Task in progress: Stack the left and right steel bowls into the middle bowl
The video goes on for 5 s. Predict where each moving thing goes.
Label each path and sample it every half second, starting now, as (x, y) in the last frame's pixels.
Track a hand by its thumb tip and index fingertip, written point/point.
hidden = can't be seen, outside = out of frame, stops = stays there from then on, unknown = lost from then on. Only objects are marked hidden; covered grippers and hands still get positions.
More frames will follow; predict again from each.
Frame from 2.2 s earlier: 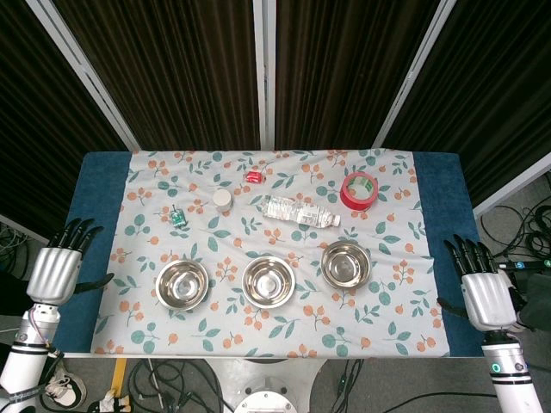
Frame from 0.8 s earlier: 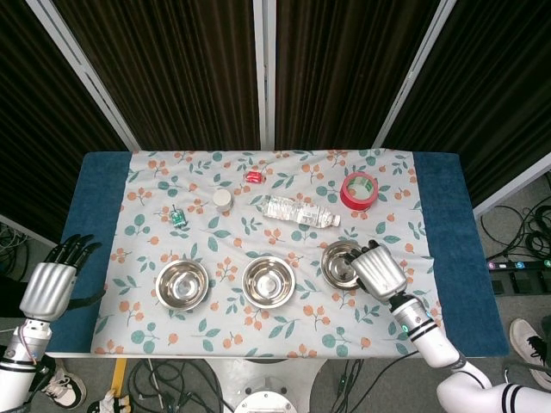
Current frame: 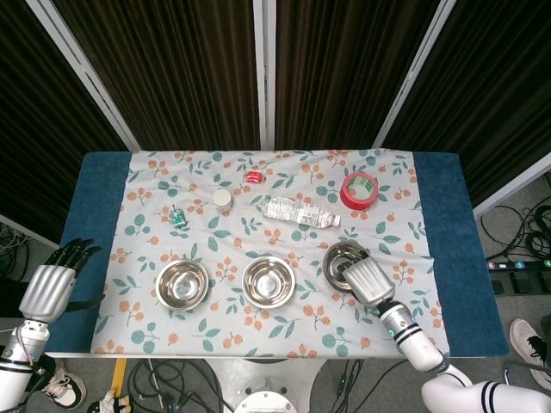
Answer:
steel bowl: (347, 267) (346, 265) (345, 262) (343, 263) (317, 260) (276, 266) (266, 273) (266, 280) stops
left hand: (104, 295)/(101, 248) (105, 295)/(102, 249) (101, 294)/(98, 249) (98, 295)/(97, 248) (93, 293)/(93, 245) (86, 291)/(82, 243) (84, 291)/(76, 243) (86, 290)/(78, 244) (97, 294)/(99, 249) (123, 310)/(142, 269) (150, 318)/(175, 283)
right hand: (348, 291)/(339, 268) (348, 289)/(339, 268) (343, 286)/(335, 266) (341, 287)/(334, 265) (317, 285)/(311, 264) (278, 289)/(272, 270) (266, 295)/(259, 274) (269, 294)/(261, 274) (309, 263)/(302, 240) (366, 237)/(362, 213) (394, 245)/(395, 223)

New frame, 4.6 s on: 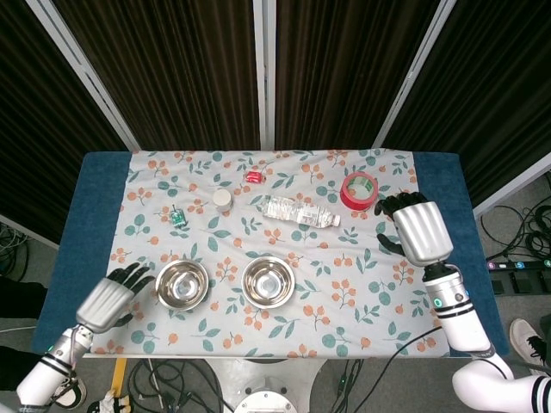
steel bowl: (182, 284) (182, 284) (182, 284) (182, 284) (182, 284) (186, 281) (187, 281) (205, 279) (246, 278) (269, 280) (269, 281)
left hand: (132, 316)/(154, 277) (157, 318)/(182, 286) (167, 312)/(181, 293) (176, 309)/(188, 293) (177, 306)/(187, 292) (181, 305)/(189, 290) (182, 305)/(191, 289) (200, 304)/(209, 288) (239, 303)/(247, 288) (261, 302)/(267, 287) (229, 285)/(242, 264)
right hand: (378, 236)/(376, 213) (399, 249)/(401, 226) (410, 250)/(412, 227) (414, 250)/(418, 228) (414, 254)/(417, 232) (418, 256)/(421, 232) (418, 256)/(421, 232) (424, 252)/(428, 227) (439, 245)/(446, 220) (449, 245)/(457, 219) (449, 248)/(456, 222)

